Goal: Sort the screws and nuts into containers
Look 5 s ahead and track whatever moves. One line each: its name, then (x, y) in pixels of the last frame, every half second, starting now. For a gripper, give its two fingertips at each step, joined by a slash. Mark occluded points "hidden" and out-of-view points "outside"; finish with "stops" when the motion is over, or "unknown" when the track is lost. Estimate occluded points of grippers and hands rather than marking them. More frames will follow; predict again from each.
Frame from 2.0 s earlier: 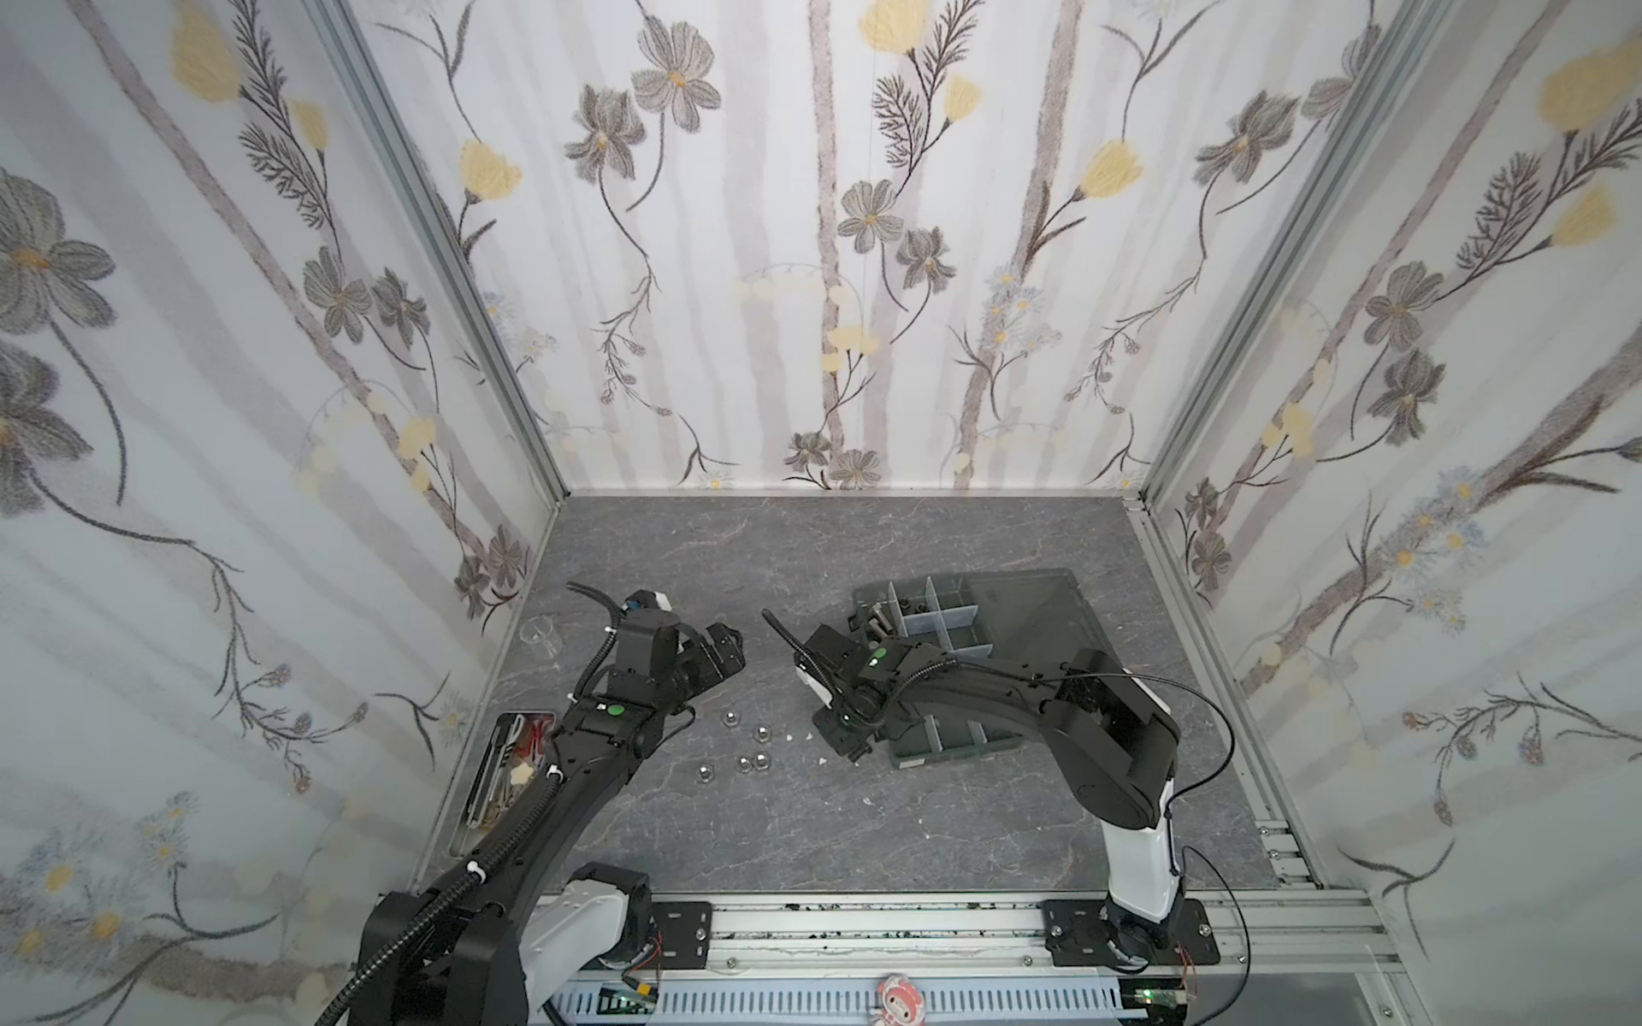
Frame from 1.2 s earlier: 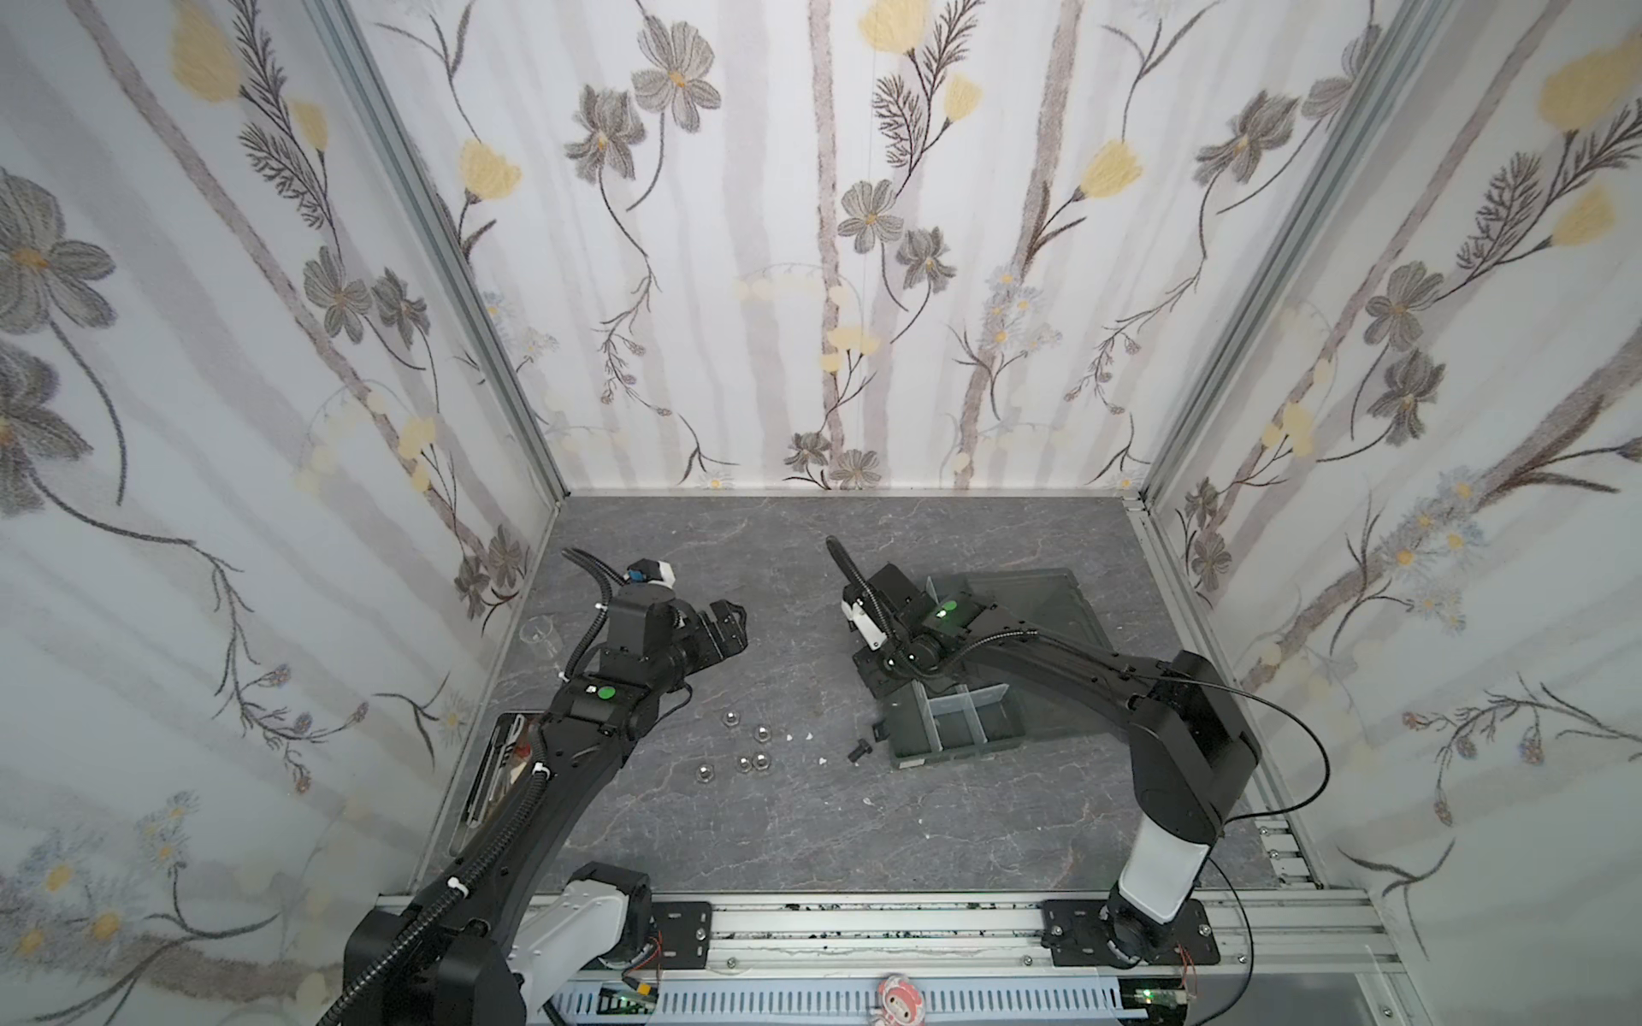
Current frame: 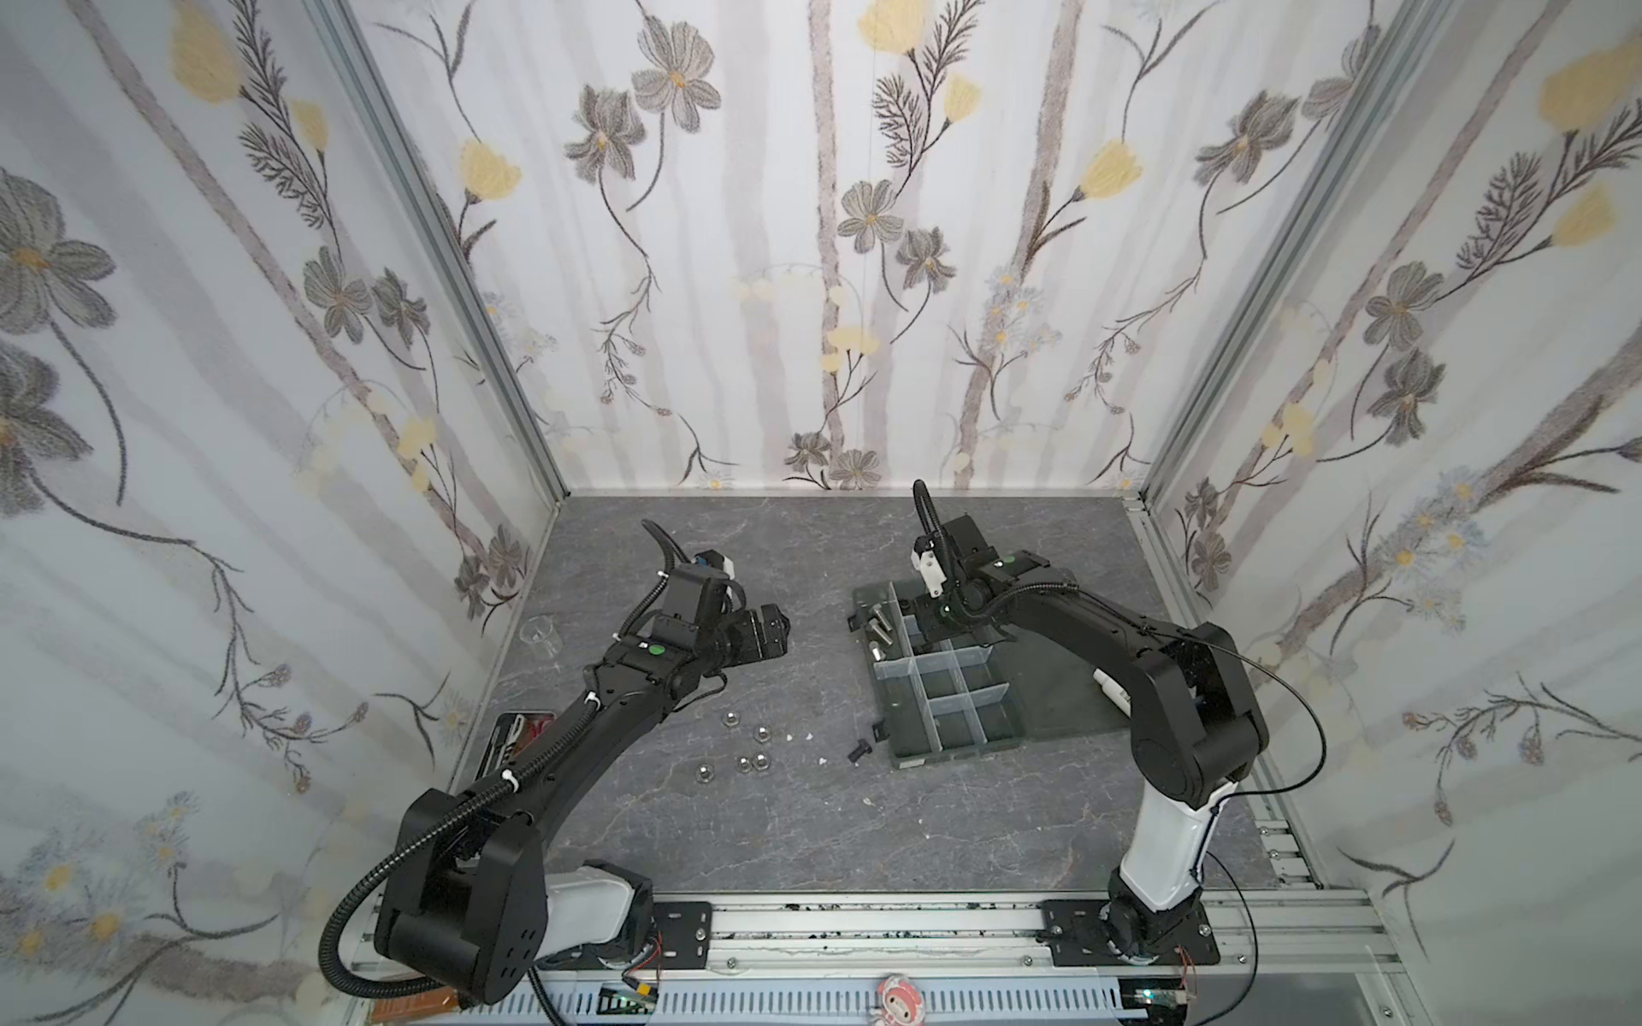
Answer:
left gripper: (770, 608)/(788, 623) (782, 612)/(798, 630) (816, 650)/(823, 672) (838, 690)/(836, 717) (855, 724)/(845, 755) (869, 739)/(850, 766) (874, 742)/(854, 764) (871, 744)/(855, 761) (867, 746)/(857, 756) (867, 740)/(857, 751) (869, 719)/(859, 730)
right gripper: (926, 636)/(934, 628) (924, 638)/(936, 626) (926, 624)/(934, 599) (948, 625)/(948, 594) (971, 628)/(963, 595) stops

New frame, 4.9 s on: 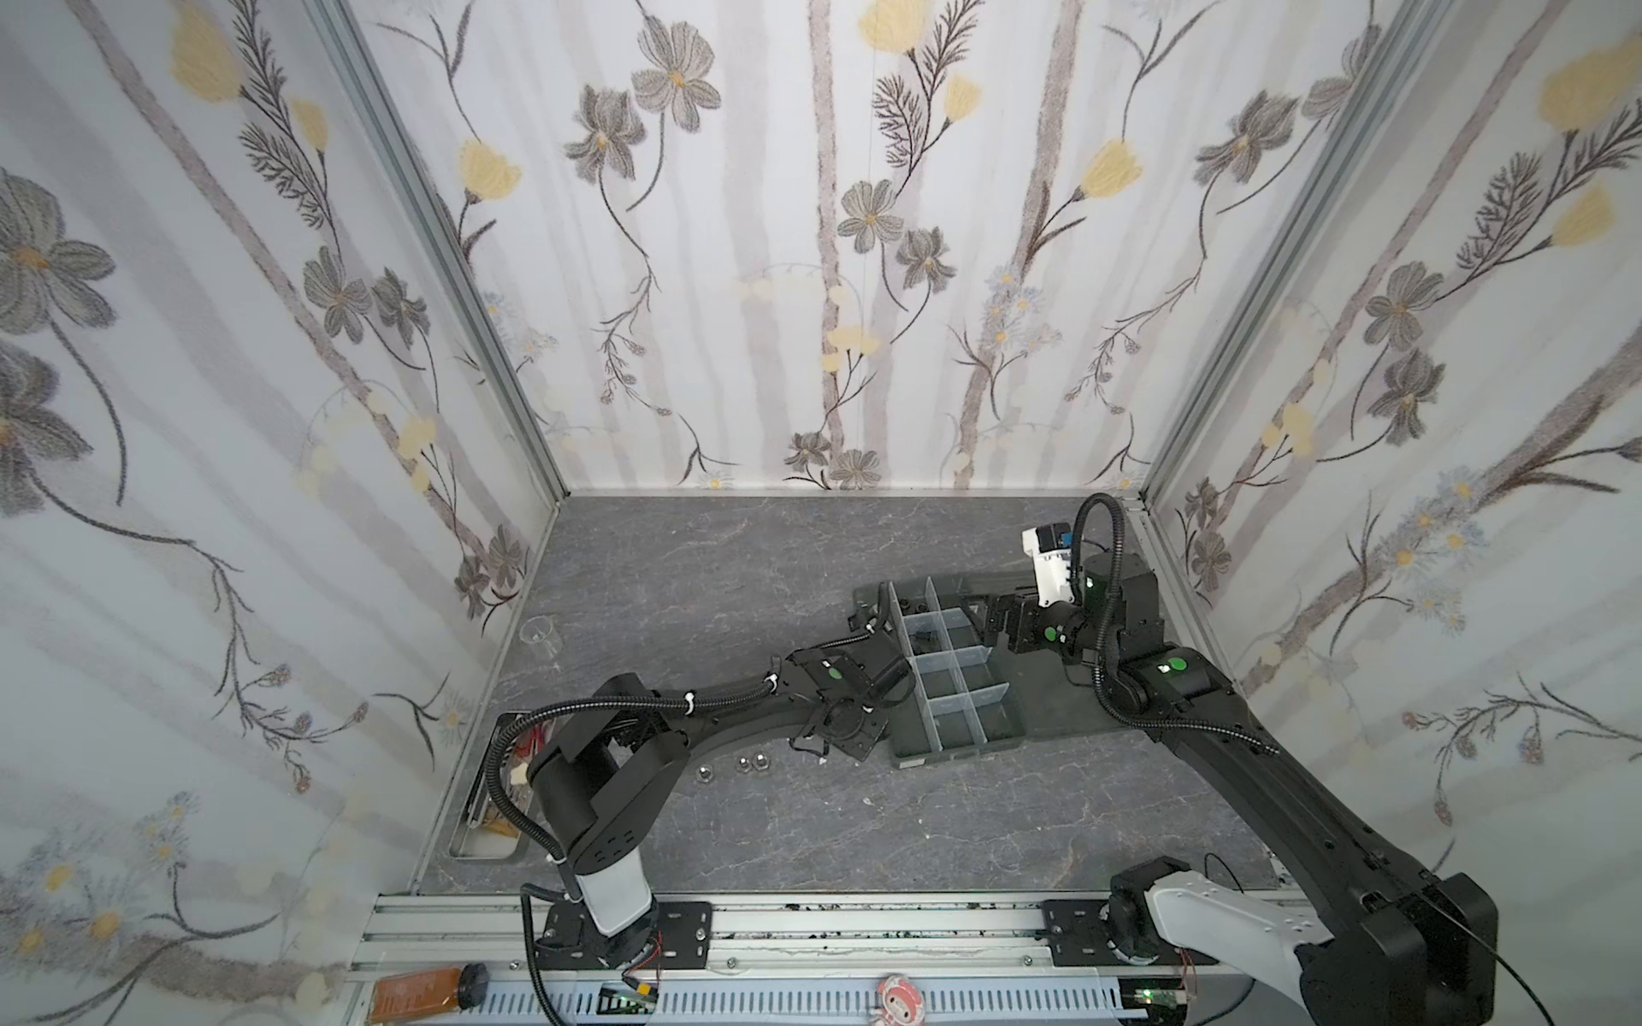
left gripper: (867, 731)/(857, 741) (875, 687)/(865, 698) (901, 642)/(891, 649) (923, 630)/(913, 637) (935, 636)/(923, 644) (939, 636)/(921, 646) (934, 610)/(921, 634) (874, 593)/(871, 625) (744, 580)/(756, 605) (673, 595)/(697, 602) (654, 594)/(679, 601)
right gripper: (975, 631)/(965, 598) (972, 644)/(960, 610) (1000, 656)/(990, 621) (1013, 672)/(1000, 636) (1011, 672)/(998, 638) (1013, 672)/(1001, 636) (1011, 665)/(995, 628) (976, 677)/(960, 641) (869, 698)/(849, 663) (793, 719)/(780, 688) (765, 738)/(753, 709)

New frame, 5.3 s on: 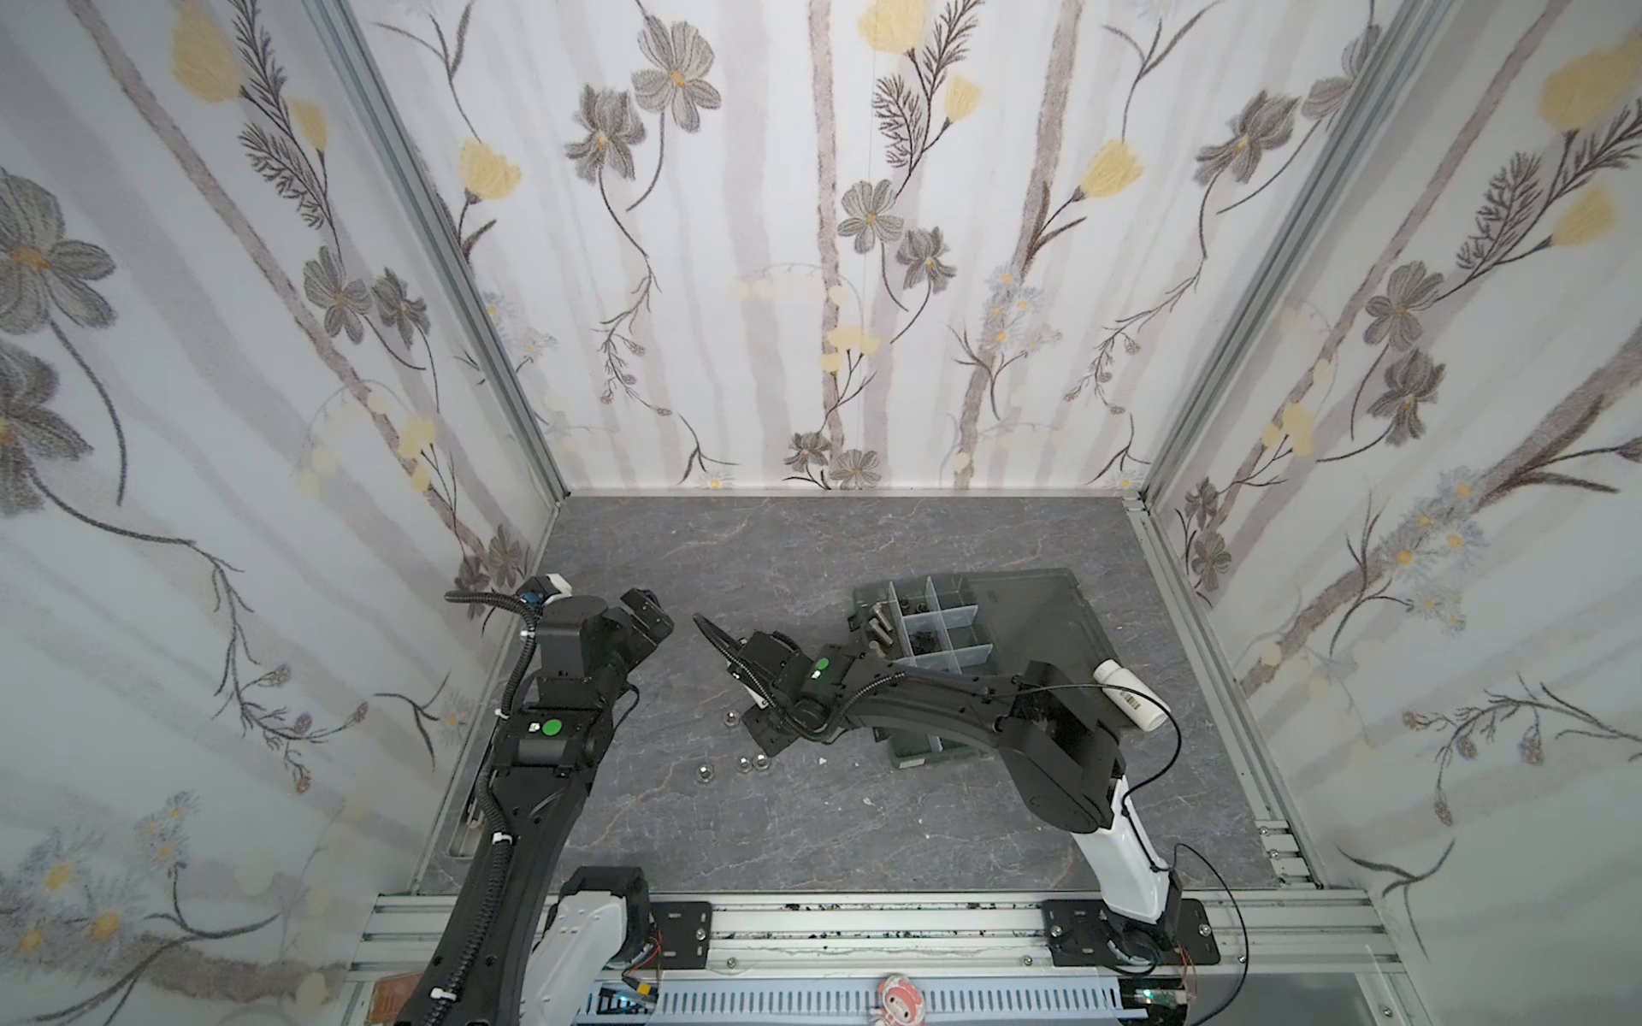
left gripper: (634, 593)/(657, 603) (625, 597)/(648, 607) (623, 598)/(646, 608) (624, 598)/(648, 608) (628, 598)/(651, 608) (635, 597)/(658, 606) (664, 591)/(686, 600) (723, 585)/(742, 596) (742, 587)/(758, 609) (740, 599)/(754, 629) (745, 605)/(754, 640)
right gripper: (762, 746)/(752, 721) (762, 744)/(754, 723) (763, 741)/(756, 726) (765, 739)/(757, 728) (765, 738)/(757, 728) (772, 732)/(765, 722) (817, 713)/(809, 703) (884, 702)/(878, 692) (909, 702)/(904, 692) (907, 707)/(900, 695) (904, 706)/(892, 682)

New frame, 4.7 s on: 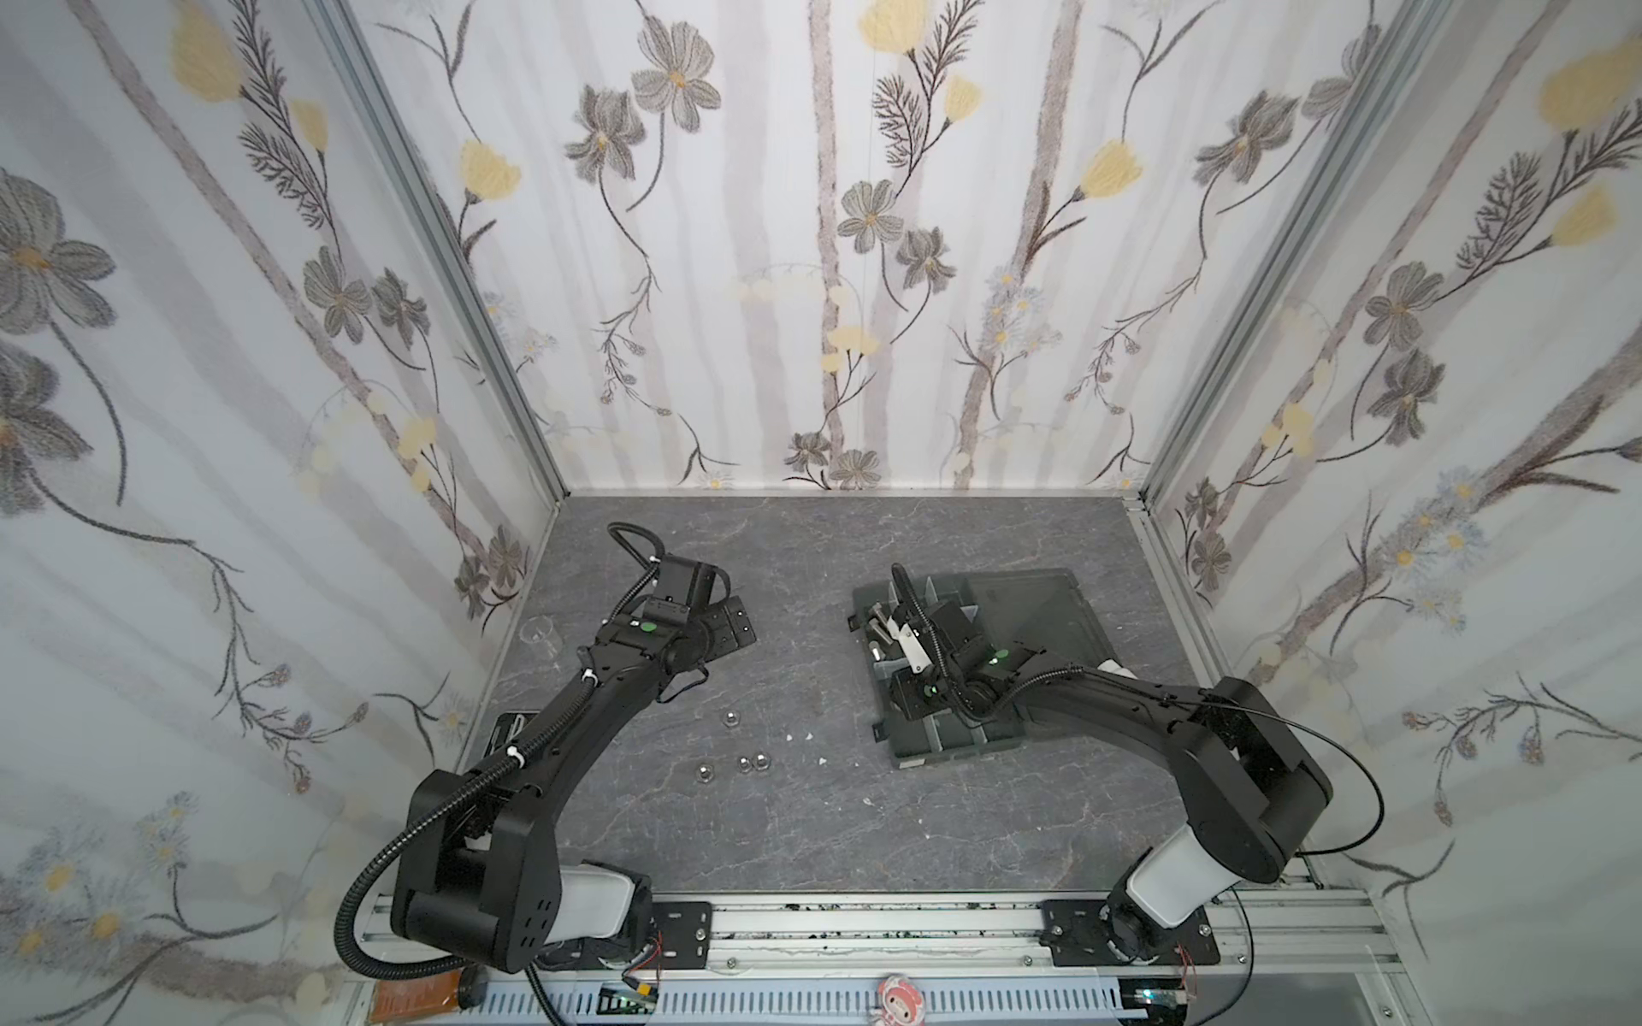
left gripper: (742, 605)/(754, 636) (748, 611)/(754, 648) (753, 643)/(754, 680) (750, 677)/(749, 709) (741, 699)/(739, 724) (736, 708)/(734, 725) (736, 708)/(734, 722) (742, 694)/(740, 707) (774, 670)/(772, 682) (827, 652)/(824, 665) (874, 653)/(870, 666)
right gripper: (906, 708)/(898, 695) (909, 702)/(895, 671) (939, 687)/(919, 651) (959, 685)/(938, 648) (962, 690)/(941, 652) (962, 690)/(939, 652) (962, 688)/(941, 652) (964, 687)/(943, 650) (969, 683)/(950, 644) (983, 677)/(965, 638) (1007, 677)/(989, 637)

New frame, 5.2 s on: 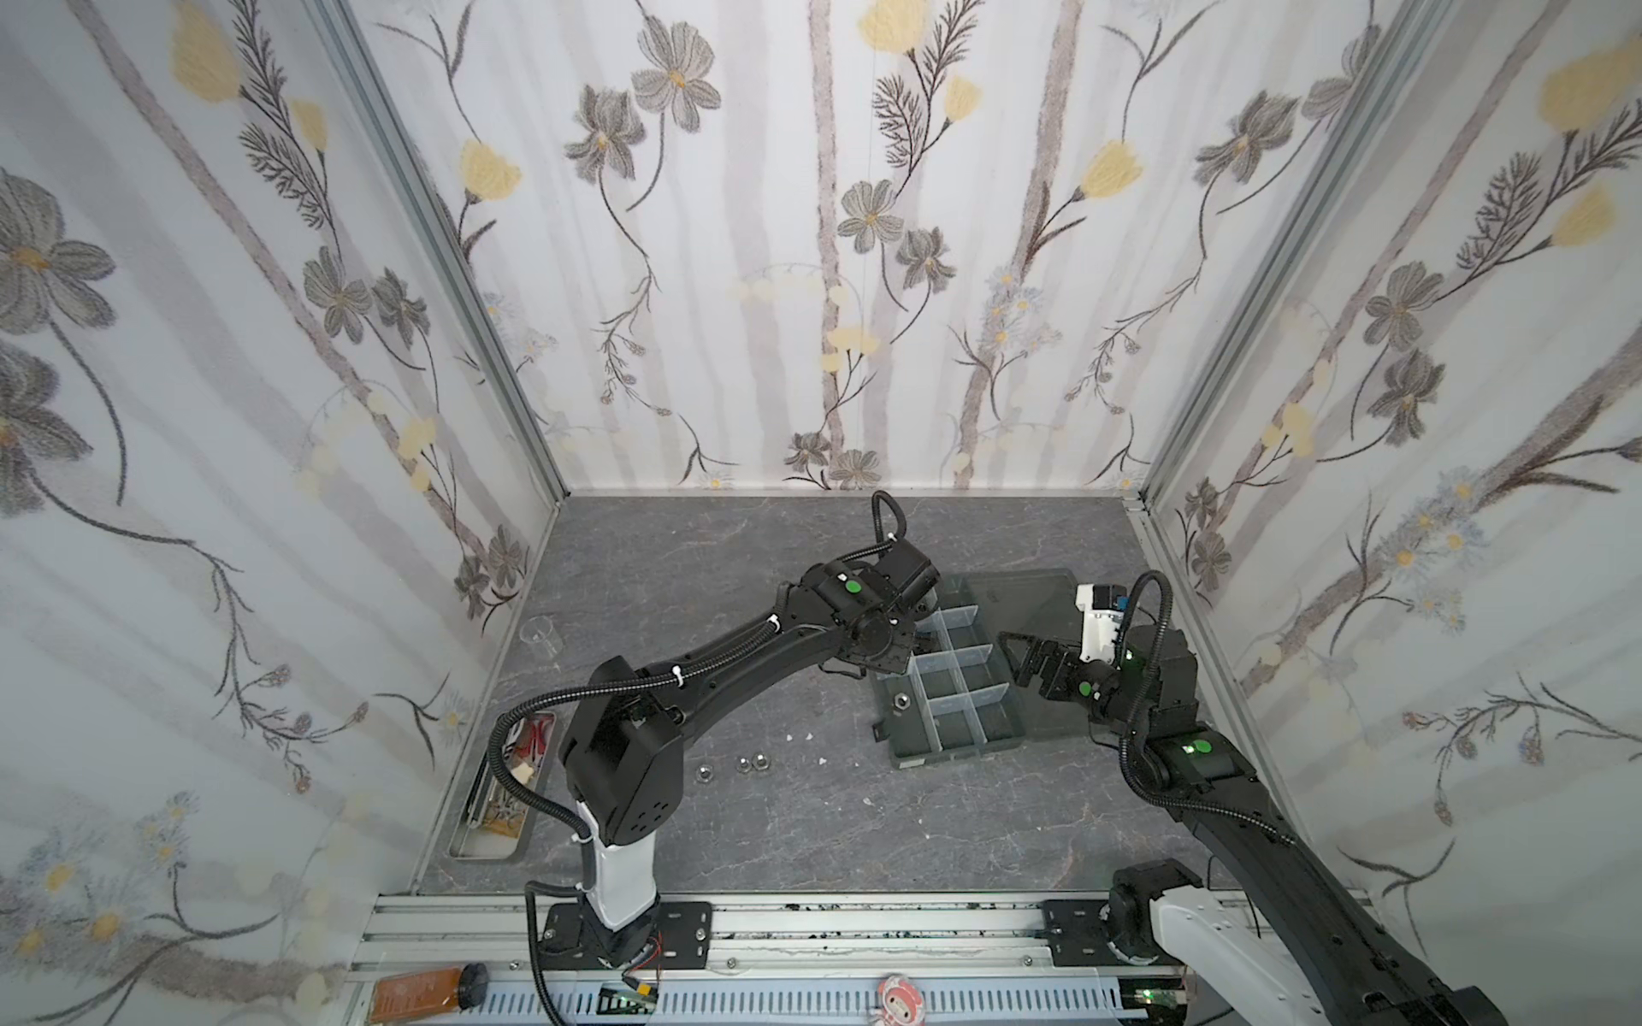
left gripper: (893, 654)/(888, 667) (911, 676)/(905, 689) (922, 680)/(912, 698) (920, 653)/(909, 683) (859, 623)/(857, 660) (758, 616)/(771, 650) (693, 616)/(715, 643) (671, 618)/(697, 641) (649, 620)/(678, 640) stops
right gripper: (1016, 677)/(998, 636) (1021, 681)/(1006, 640) (1020, 681)/(1005, 641) (1004, 682)/(988, 643) (946, 691)/(927, 654) (861, 709)/(841, 676) (805, 730)/(787, 700) (788, 750)/(770, 721) (770, 770)/(752, 742) (763, 777)/(750, 755) (765, 770)/(755, 757)

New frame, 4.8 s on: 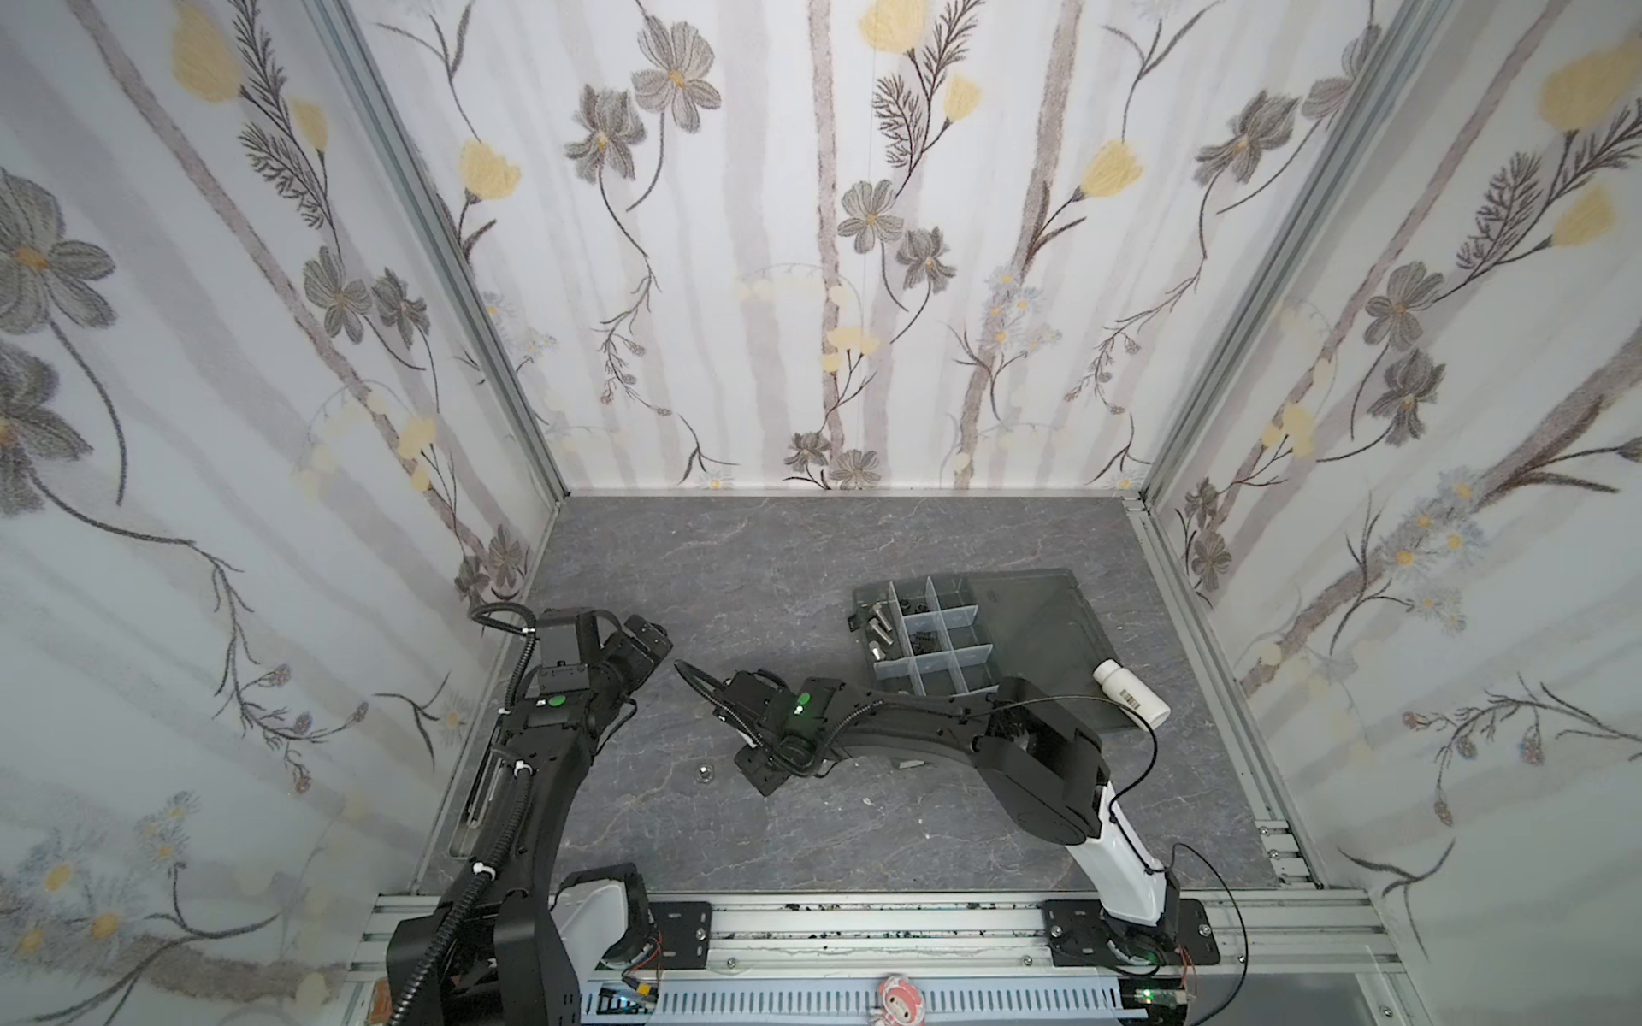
left gripper: (639, 621)/(670, 639) (639, 621)/(670, 639) (643, 614)/(672, 632) (637, 582)/(669, 595) (672, 562)/(703, 578) (729, 555)/(750, 576) (752, 575)/(770, 598) (747, 582)/(767, 603) (747, 585)/(765, 603) (762, 608)/(772, 639) (777, 631)/(780, 675)
right gripper: (765, 772)/(754, 757) (765, 767)/(757, 757) (767, 765)/(759, 755) (791, 751)/(783, 740) (835, 728)/(827, 718) (891, 714)/(884, 704) (924, 711)/(919, 700) (916, 718)/(911, 708) (911, 721)/(900, 703) (917, 712)/(903, 685) (924, 703)/(906, 667)

